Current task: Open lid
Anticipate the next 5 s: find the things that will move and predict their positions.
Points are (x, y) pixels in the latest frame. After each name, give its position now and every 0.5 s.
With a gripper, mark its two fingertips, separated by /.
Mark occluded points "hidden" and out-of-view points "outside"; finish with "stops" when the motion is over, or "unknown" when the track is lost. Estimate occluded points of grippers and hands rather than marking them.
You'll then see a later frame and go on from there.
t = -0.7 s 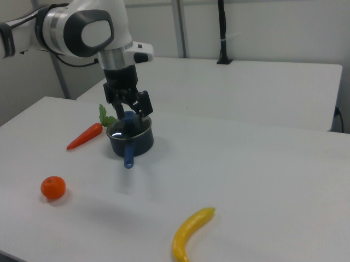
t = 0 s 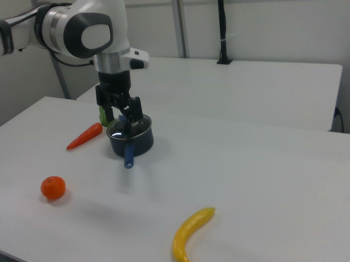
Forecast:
glass lid with blue knob: (129, 125) (129, 125) (129, 125) (129, 125) (129, 125) (129, 125) (134, 118) (139, 111) (151, 111) (184, 133) (199, 152)
gripper: (132, 132)/(111, 121) (138, 122)/(117, 111) (136, 108)/(117, 99) (133, 108)/(114, 101) (137, 116)/(120, 110) (133, 120)/(118, 115) (132, 119)/(120, 116) (132, 104)/(120, 101) (158, 102)/(146, 97) (200, 125)/(188, 118) (207, 152)/(195, 145)

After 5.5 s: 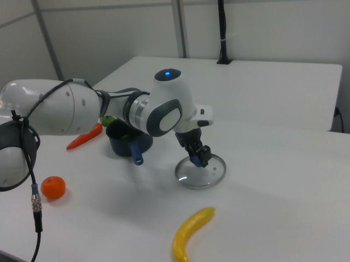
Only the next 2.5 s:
gripper: (205, 166)/(194, 158) (201, 173)/(189, 164) (195, 160)/(177, 148) (151, 134)/(130, 125) (124, 134)/(99, 126) (127, 135)/(102, 127)

